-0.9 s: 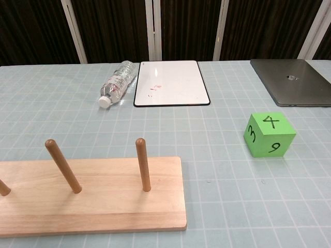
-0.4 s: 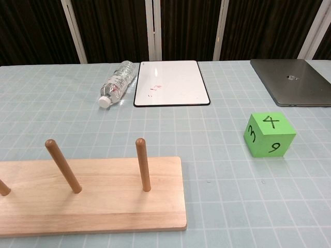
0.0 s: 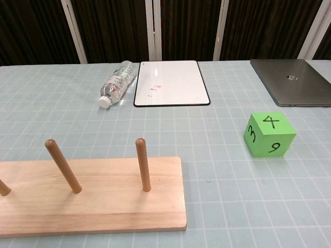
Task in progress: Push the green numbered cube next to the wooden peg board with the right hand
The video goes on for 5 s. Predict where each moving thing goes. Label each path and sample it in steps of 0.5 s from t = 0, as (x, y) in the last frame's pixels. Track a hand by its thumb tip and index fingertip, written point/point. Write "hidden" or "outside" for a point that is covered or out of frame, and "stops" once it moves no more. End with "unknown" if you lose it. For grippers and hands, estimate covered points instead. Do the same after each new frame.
green numbered cube: (269, 134) (269, 134) (269, 134) (269, 134) (269, 134) (269, 134) (269, 134) (269, 134) (265, 134) (257, 133) (249, 134)
right robot hand: outside outside outside (330, 109)/(301, 108) (330, 106)/(284, 105) (330, 106)/(287, 106) (330, 111)/(296, 112) (330, 117)/(290, 117) (330, 117)/(278, 117) (319, 112)/(261, 112) (297, 112)/(241, 113)

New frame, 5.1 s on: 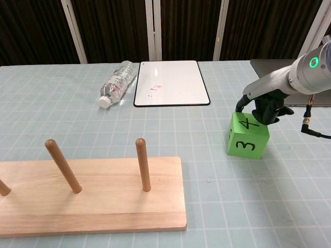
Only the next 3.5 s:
green numbered cube: (248, 134) (245, 138) (257, 145) (261, 153) (260, 161) (258, 165) (251, 169) (251, 169)
right robot hand: (293, 113)/(237, 114) (285, 114)/(230, 118) (296, 114)/(241, 126) (298, 119)/(244, 141) (297, 130)/(242, 154) (297, 137)/(239, 166) (269, 124)/(217, 139) (229, 67)/(209, 38)

